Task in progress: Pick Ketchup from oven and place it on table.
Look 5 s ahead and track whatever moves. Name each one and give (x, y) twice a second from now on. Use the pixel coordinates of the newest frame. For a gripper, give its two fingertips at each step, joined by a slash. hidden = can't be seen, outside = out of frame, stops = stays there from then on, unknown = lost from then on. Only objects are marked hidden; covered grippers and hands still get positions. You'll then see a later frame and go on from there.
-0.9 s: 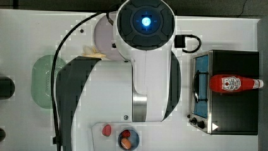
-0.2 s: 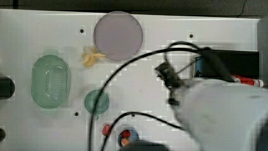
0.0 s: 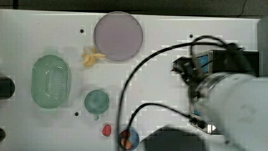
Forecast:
red ketchup bottle: hidden hidden (237, 83) (239, 83) (241, 82) (238, 79) (226, 73) (214, 67) hidden hidden (147, 74)
gripper: (197, 99)/(180, 70) (240, 98)/(234, 71) (252, 96)/(251, 71) (232, 90)/(230, 69) (236, 94)/(236, 73) (241, 90)/(241, 74) (240, 88)/(238, 72) (218, 77)/(211, 58) (143, 74)/(130, 59) (139, 86)/(129, 74) (145, 94)/(136, 84)

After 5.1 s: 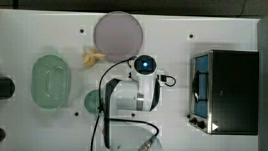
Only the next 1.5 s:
gripper: (145, 92)/(136, 83) (143, 91)/(132, 78) (145, 79)/(131, 63) (150, 59)/(131, 38)

